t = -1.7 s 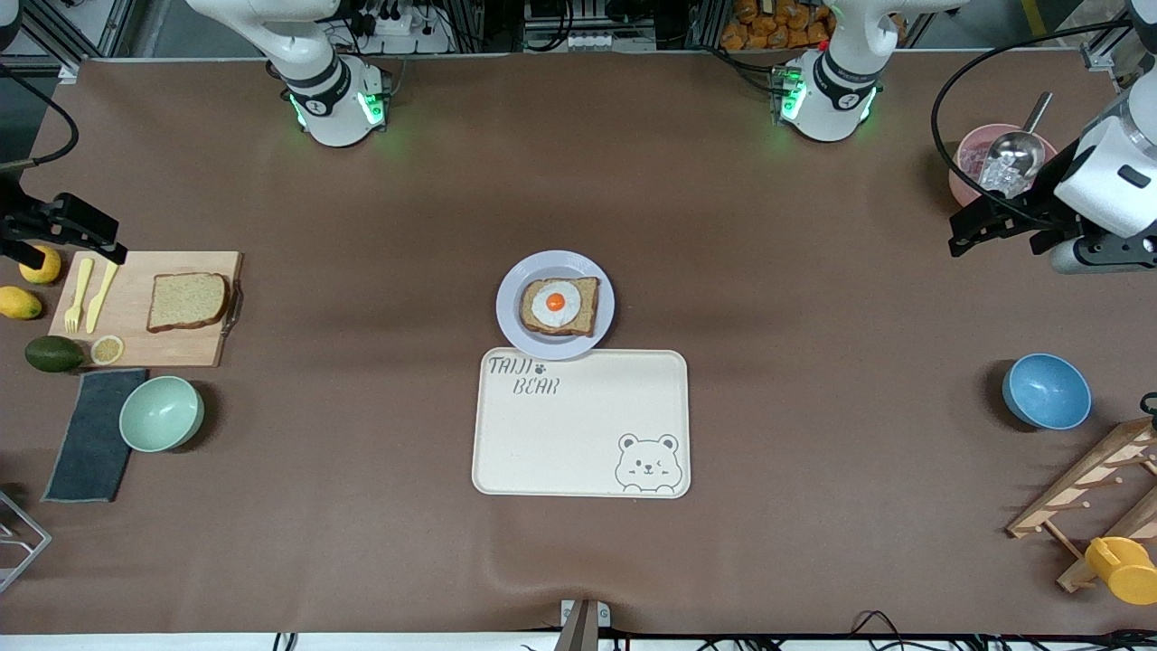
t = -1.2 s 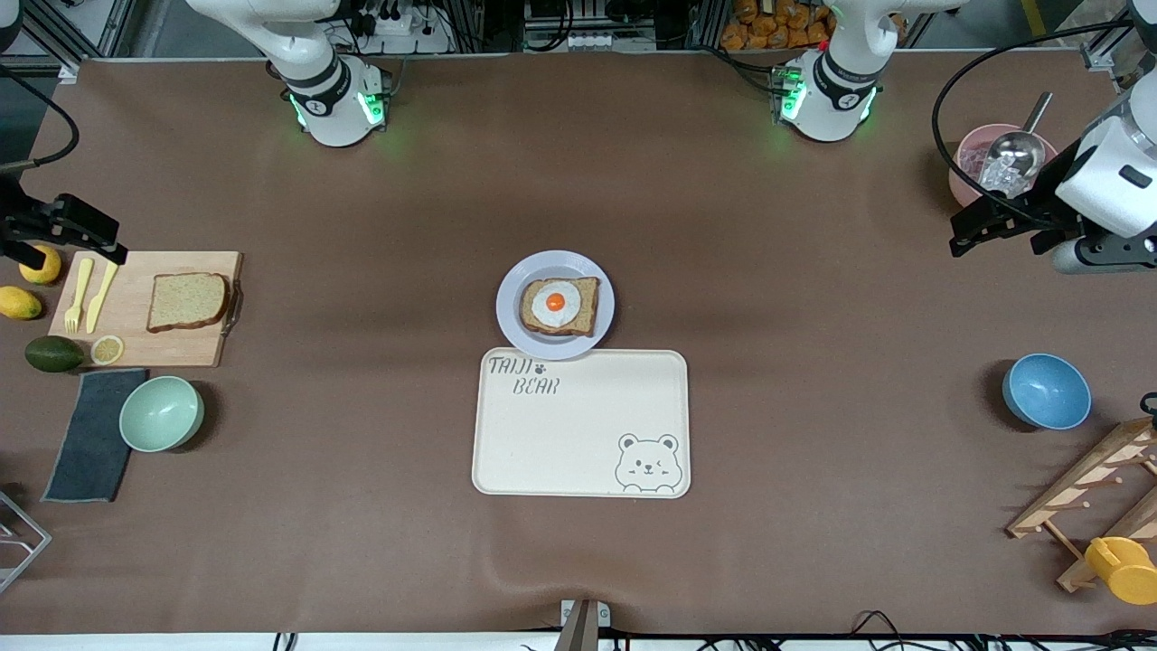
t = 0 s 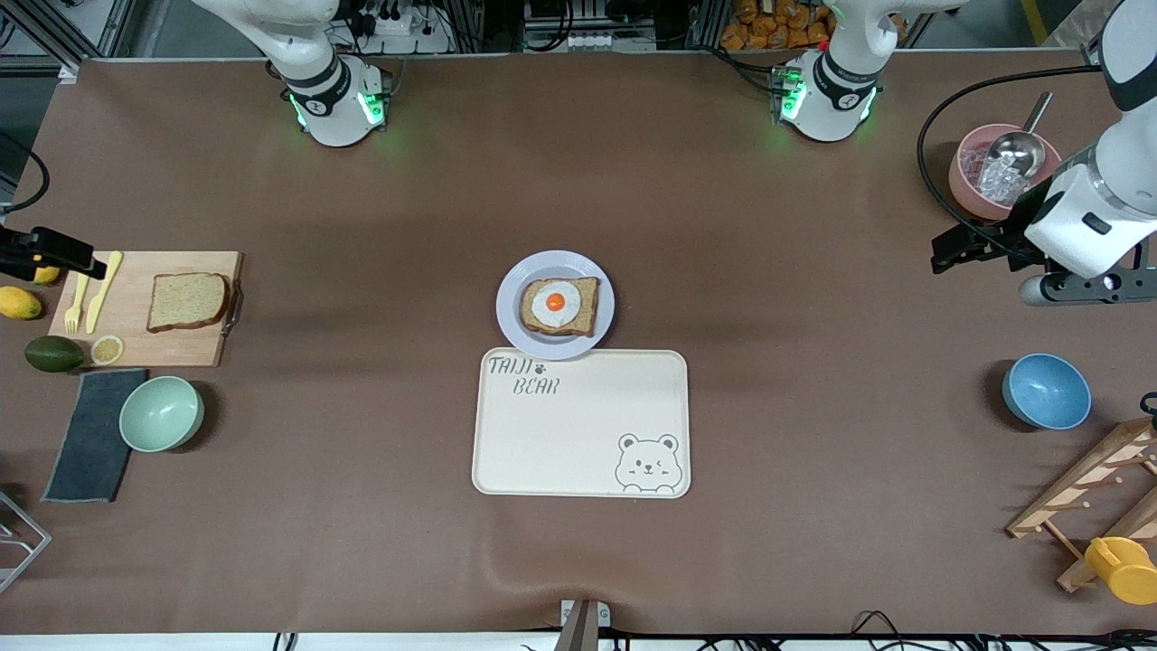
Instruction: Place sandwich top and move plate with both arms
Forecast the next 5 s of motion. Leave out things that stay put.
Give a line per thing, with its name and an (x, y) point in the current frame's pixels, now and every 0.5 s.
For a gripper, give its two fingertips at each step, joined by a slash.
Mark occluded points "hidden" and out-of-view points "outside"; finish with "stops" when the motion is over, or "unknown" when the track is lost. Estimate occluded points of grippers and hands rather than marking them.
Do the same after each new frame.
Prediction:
robot's right gripper: (36, 274)/(102, 272) (69, 290)/(120, 289) (78, 288)/(124, 290) (90, 299)/(130, 296) (108, 305)/(141, 299) (125, 311)/(150, 305) (131, 313)/(155, 307) (139, 313)/(159, 308) stops

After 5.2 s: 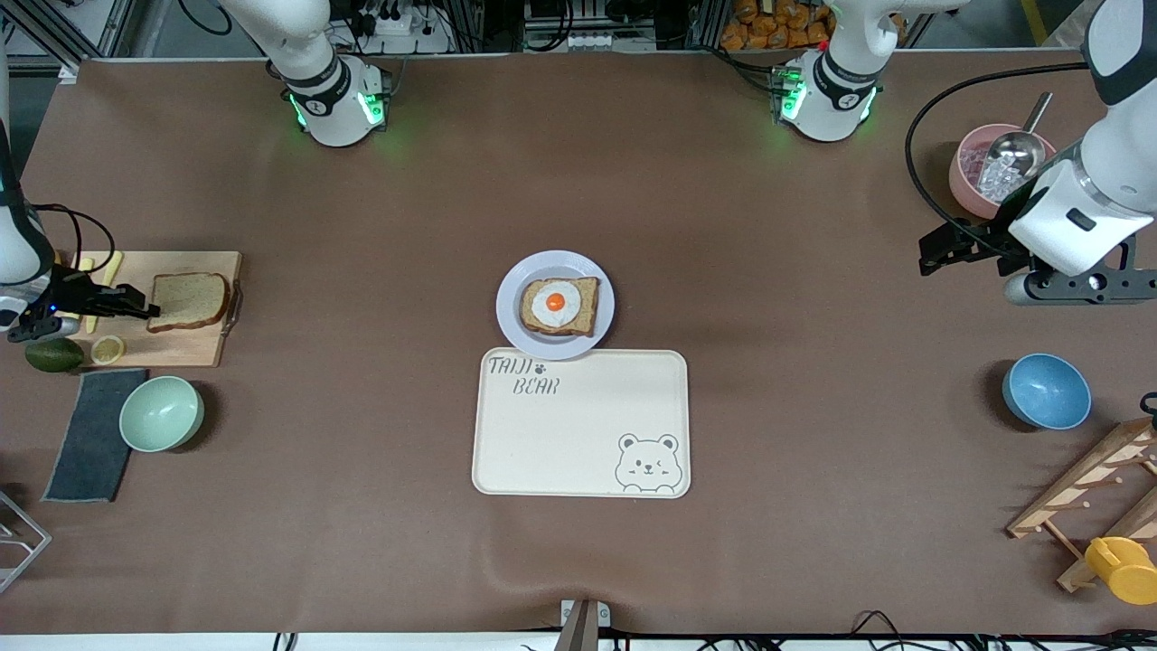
plain bread slice: (188, 300) (188, 300) (187, 304) (185, 308) (188, 309) (214, 317) (267, 326) (339, 330) (420, 331) (471, 322) (517, 311)
robot's right gripper: (146, 314)/(156, 312) (147, 314)/(156, 312) (152, 313)/(153, 312) (151, 313)/(152, 312) (141, 316)/(142, 316) (167, 324)/(168, 324) (226, 339)/(226, 339) (298, 342)/(298, 341) (383, 342)/(384, 342) (448, 325)/(449, 325) (483, 319)/(484, 319)

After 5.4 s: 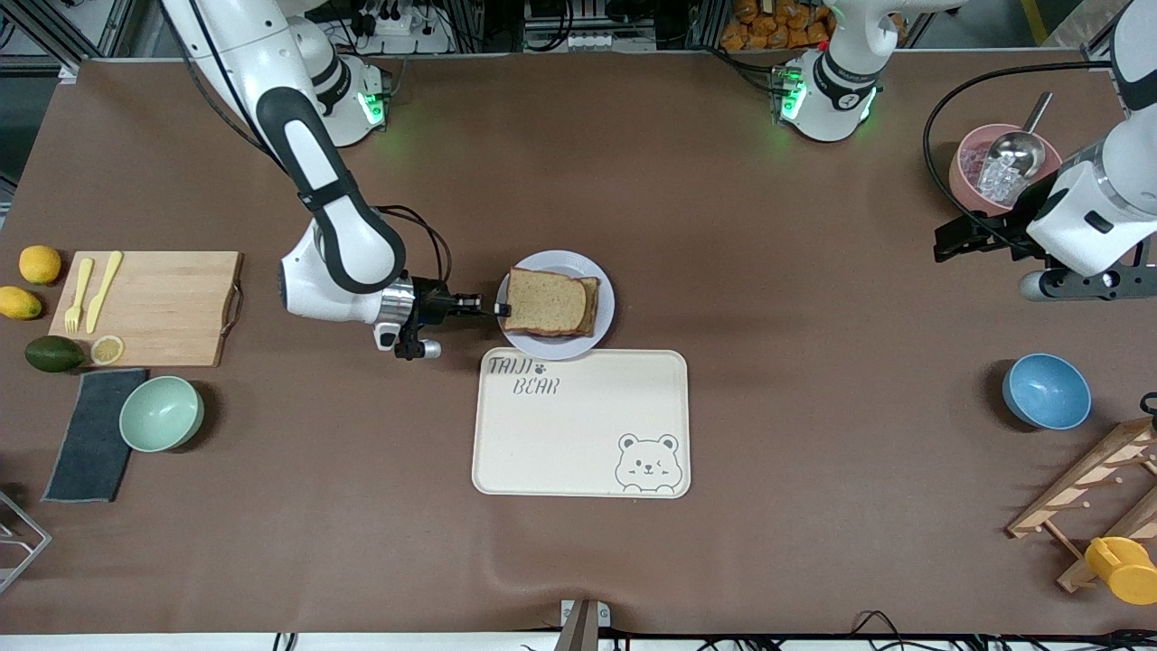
robot's left gripper: (939, 256)/(1010, 254) (939, 256)/(1010, 254) (940, 256)/(1010, 254) (940, 256)/(1011, 254) (942, 256)/(1012, 254) (943, 256)/(1013, 254) (968, 259)/(1043, 253) (959, 266)/(1027, 261) (915, 288)/(966, 294) (837, 296)/(870, 305) (779, 305)/(803, 320)
robot's right gripper: (509, 309)/(510, 309) (526, 299)/(527, 299) (528, 301)/(529, 300) (524, 301)/(529, 300) (515, 303)/(532, 301) (500, 320)/(518, 319) (445, 346)/(464, 346) (332, 362)/(354, 361) (249, 369)/(282, 364) (158, 365)/(213, 356) (53, 326)/(127, 314)

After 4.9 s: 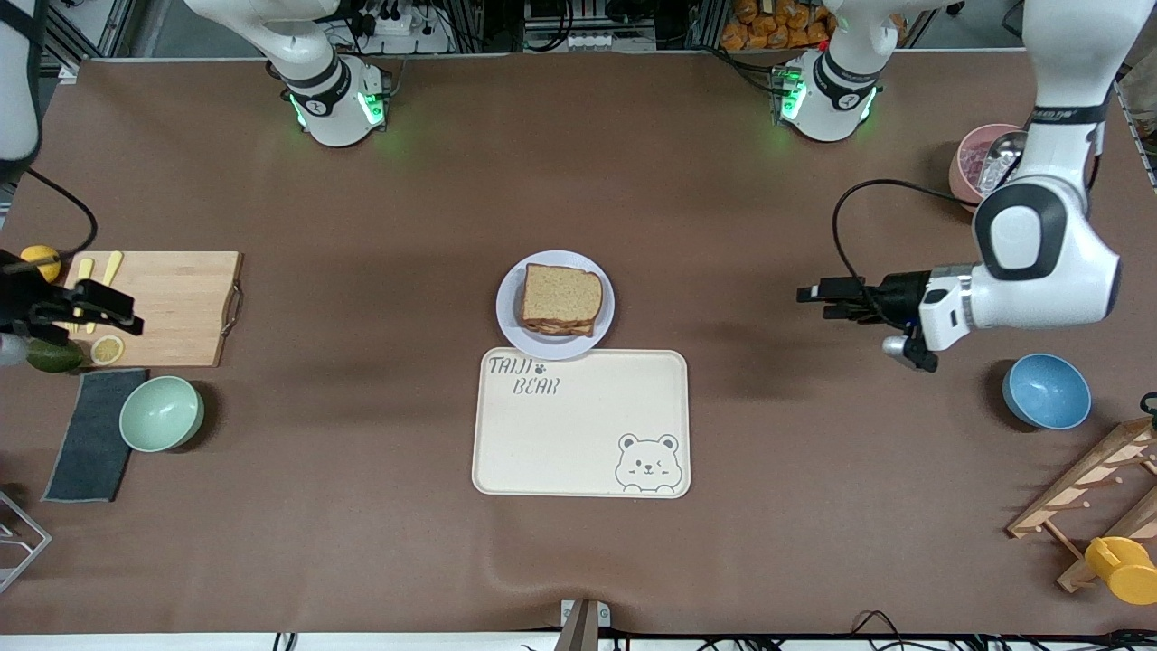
robot's left gripper: (799, 297)/(823, 312) (702, 318)/(727, 329) (650, 306)/(668, 316) (623, 298)/(635, 304) (620, 303)/(630, 309) (607, 310)/(617, 315) (602, 312)/(610, 317) (600, 312)/(608, 316) (600, 312)/(606, 315) (598, 310)/(600, 312) (596, 311)/(597, 312)
robot's right gripper: (71, 340)/(140, 330) (15, 277)/(99, 263) (22, 260)/(104, 246) (41, 270)/(122, 254) stops

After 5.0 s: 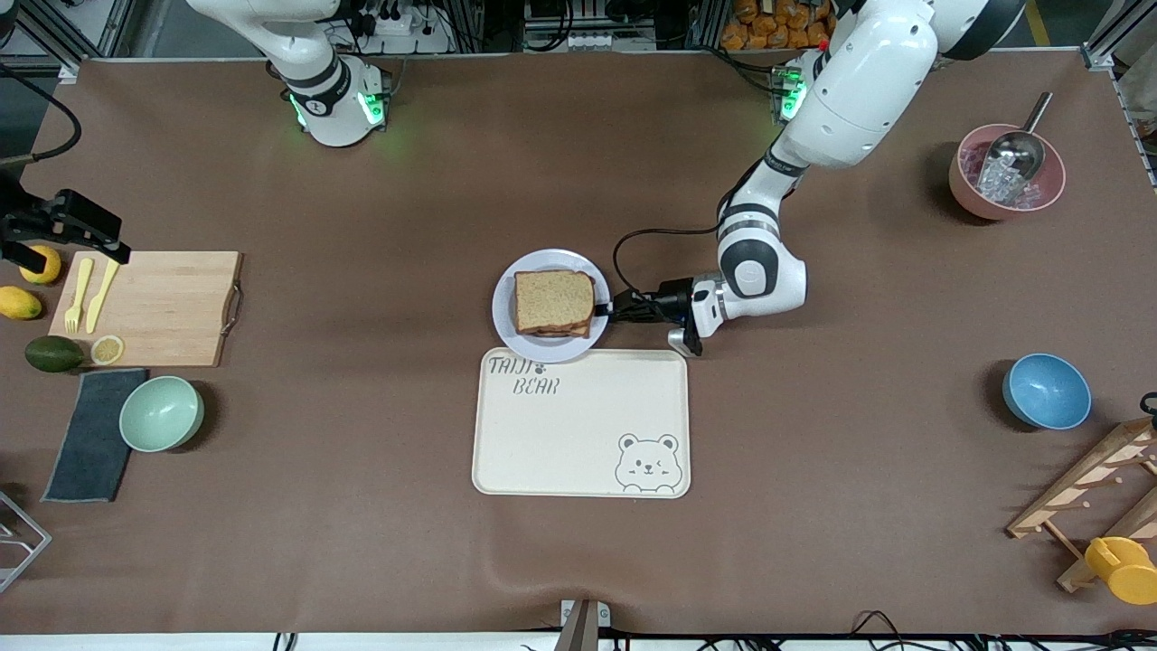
plain bread slice: (553, 302) (550, 310) (539, 321) (536, 333) (561, 387) (584, 405) (596, 418) (602, 425) stops
round white plate: (551, 306) (548, 318) (537, 330) (532, 343) (560, 396) (584, 414) (594, 427) (602, 432) stops
toast with fried egg: (555, 309) (552, 318) (541, 330) (538, 343) (565, 398) (588, 414) (599, 426) (605, 432) stops
robot's left gripper: (596, 311)/(597, 312) (595, 323)/(595, 323) (582, 327)/(583, 328) (583, 342)/(583, 343) (616, 392)/(616, 393) (636, 407)/(637, 407) (645, 418)/(645, 419) (653, 423)/(653, 423) (654, 422)/(654, 423) (652, 417)/(658, 423) (660, 413)/(669, 420)

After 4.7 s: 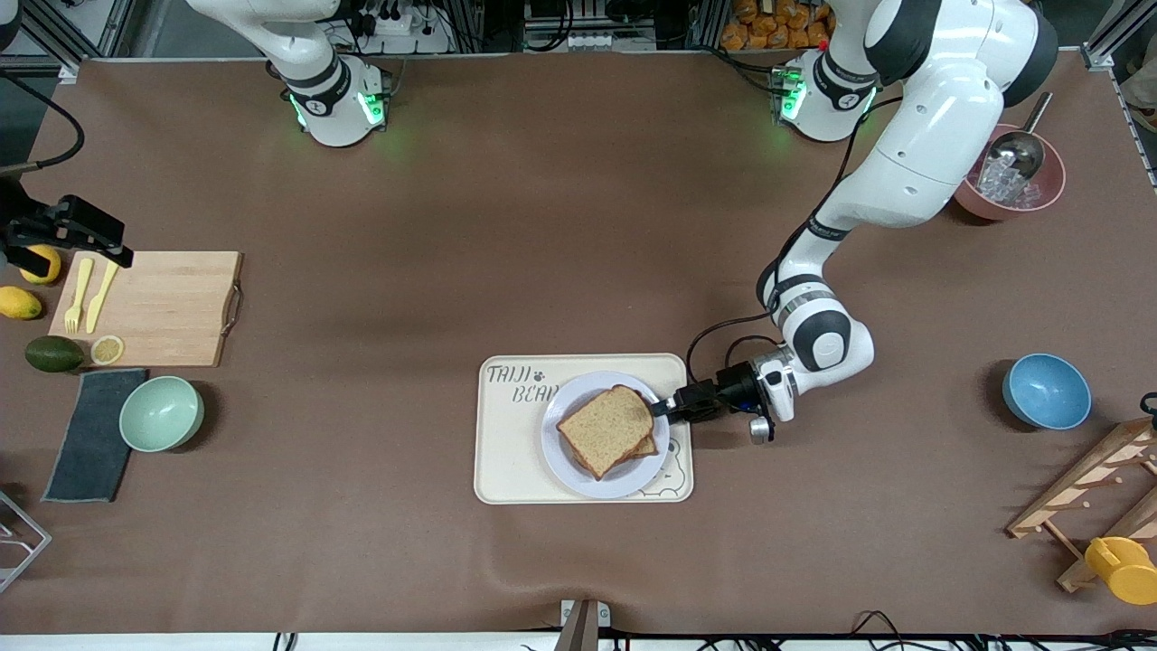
robot's left gripper: (654, 413)/(661, 422) (660, 411)/(669, 417) (676, 405)/(692, 408) (729, 387)/(764, 394) (824, 354)/(875, 374) (910, 314)/(981, 331) (964, 261)/(1044, 270) (991, 258)/(1072, 256) (995, 245)/(1076, 242) (1004, 238)/(1085, 234) (1003, 238)/(1083, 234)

